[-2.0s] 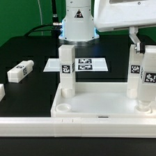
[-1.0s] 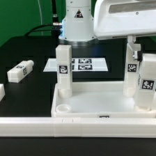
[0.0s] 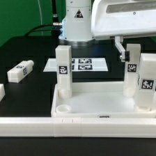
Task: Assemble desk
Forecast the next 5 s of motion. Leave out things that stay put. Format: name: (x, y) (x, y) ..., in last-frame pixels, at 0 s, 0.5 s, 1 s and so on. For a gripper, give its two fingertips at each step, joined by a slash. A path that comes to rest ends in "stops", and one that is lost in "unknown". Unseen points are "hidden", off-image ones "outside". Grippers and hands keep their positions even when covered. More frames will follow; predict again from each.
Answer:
gripper: (130, 60)/outside (132, 48)/outside (127, 56)/outside (131, 58)/outside (134, 61)/outside (140, 61)/outside (139, 59)/(155, 61) (142, 60)/(153, 64) (139, 59)/(155, 67) (133, 61)/outside (129, 64)/outside

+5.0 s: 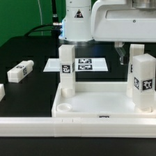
white desk leg: (144, 83) (144, 83) (144, 83) (143, 84) (145, 85) (147, 85) stops
gripper: (129, 64)/outside (128, 66)/outside (136, 66)/(154, 65) (137, 65)/(153, 66) (139, 65)/(154, 68) (147, 66)/(155, 70) (142, 63)/outside (136, 64)/outside (132, 66)/outside (131, 67)/outside (138, 68)/outside

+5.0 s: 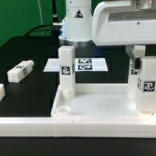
white desk leg: (147, 85) (145, 86) (145, 86) (146, 86) (146, 87) (146, 87) (146, 87) (146, 87) (146, 87) stops
gripper: (138, 68)/outside (139, 68)/(155, 69) (138, 68)/(150, 71) (140, 68)/(147, 72) (136, 65)/(152, 73) (133, 65)/outside (128, 67)/outside (131, 71)/outside (141, 71)/outside (139, 71)/(155, 72) (140, 71)/(154, 73)

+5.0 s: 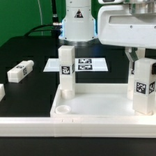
gripper: (140, 71)/(154, 73) (141, 70)/(151, 74) (136, 68)/outside (132, 69)/outside (131, 70)/outside (129, 71)/outside (139, 71)/(154, 70) (139, 71)/(155, 72) (140, 70)/(154, 73) (141, 69)/(154, 74) (133, 68)/outside

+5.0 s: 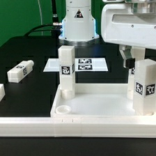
gripper: (133, 68)/outside (129, 69)/outside (130, 70)/outside (133, 71)/outside (139, 71)/(155, 70) (137, 70)/(153, 71) (141, 69)/(154, 72) (142, 68)/(151, 73) (134, 67)/outside (131, 69)/outside (133, 71)/outside

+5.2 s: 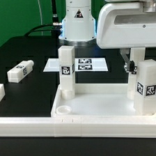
white desk leg: (147, 88) (147, 88) (147, 88) (142, 88) (135, 88) (138, 84) (142, 81) stops
white desk top: (104, 103) (103, 102) (103, 102) (101, 101) (98, 99) (99, 99) stops
gripper: (134, 71)/outside (135, 72)/outside (142, 71)/outside (139, 71)/(155, 71) (127, 70)/(142, 73) (118, 67)/(149, 74) (92, 40)/(125, 42) (80, 41)/(114, 43) (35, 61)/(64, 64) (34, 61)/(63, 65) (3, 67)/(29, 72)

